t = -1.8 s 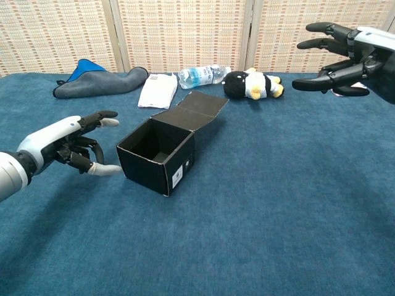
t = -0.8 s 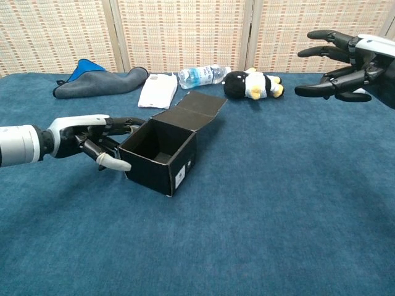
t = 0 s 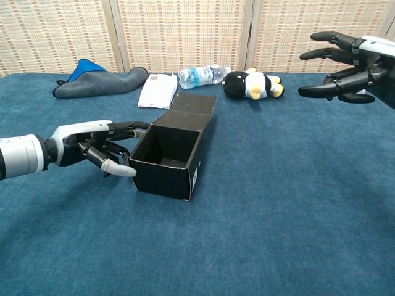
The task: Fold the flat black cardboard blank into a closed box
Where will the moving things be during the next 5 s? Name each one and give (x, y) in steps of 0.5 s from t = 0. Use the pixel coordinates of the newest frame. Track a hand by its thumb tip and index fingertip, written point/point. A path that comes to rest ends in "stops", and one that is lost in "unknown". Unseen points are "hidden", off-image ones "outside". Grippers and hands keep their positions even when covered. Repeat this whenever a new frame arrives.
black cardboard box: (173, 150) (173, 150) (176, 149) (171, 145) (160, 132) (161, 130) (171, 137) (168, 129) (162, 130) (160, 140) (160, 153)
left robot hand: (135, 173)/(149, 126) (145, 173)/(152, 125) (152, 174)/(154, 127) (149, 170)/(149, 126) (135, 159)/(136, 112) (131, 158)/(136, 107) (139, 167)/(146, 111) (138, 175)/(147, 123) (135, 179)/(145, 129) (135, 179)/(143, 131) (135, 178)/(143, 132)
right robot hand: (299, 91)/(311, 36) (302, 92)/(314, 39) (305, 93)/(318, 41) (303, 96)/(316, 45) (284, 101)/(292, 64) (247, 93)/(249, 79) (206, 76)/(203, 84) (184, 52)/(185, 63) (173, 52)/(169, 50) (177, 76)/(167, 56) (188, 107)/(172, 71)

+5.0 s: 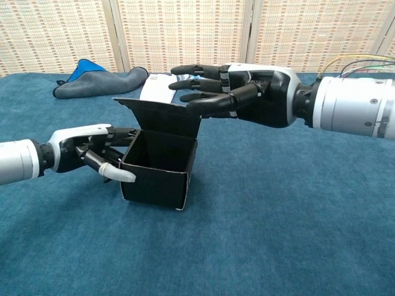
black cardboard box: (160, 153) (160, 159) (155, 169) (155, 166) (161, 155) (164, 158) (165, 160) (167, 162) (168, 162) stops
left robot hand: (135, 178)/(143, 132) (136, 177)/(144, 133) (135, 177)/(144, 131) (134, 175)/(148, 127) (139, 166)/(150, 121) (140, 173)/(147, 123) (123, 158)/(125, 108) (100, 138)/(98, 90) (95, 133)/(94, 86) stops
right robot hand: (188, 107)/(172, 71) (198, 151)/(175, 91) (202, 186)/(168, 110) (199, 200)/(157, 121) (190, 171)/(160, 96) (186, 164)/(161, 95) (183, 167)/(161, 109) (180, 173)/(159, 126) (183, 173)/(165, 129) (186, 176)/(171, 140) (189, 174)/(174, 138)

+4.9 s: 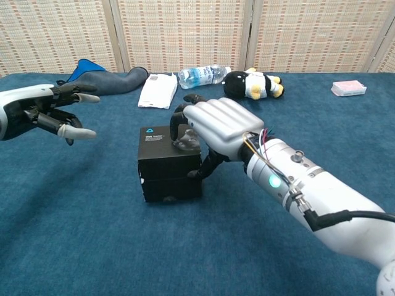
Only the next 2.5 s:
left robot hand: (96, 134)/(96, 89) (96, 130)/(96, 86) (95, 130)/(97, 87) (93, 130)/(96, 88) (89, 129)/(92, 84) (73, 127)/(75, 77)
right robot hand: (189, 175)/(174, 139) (190, 171)/(172, 135) (189, 171)/(170, 136) (187, 169)/(168, 137) (185, 165)/(160, 119) (224, 130)/(200, 74)

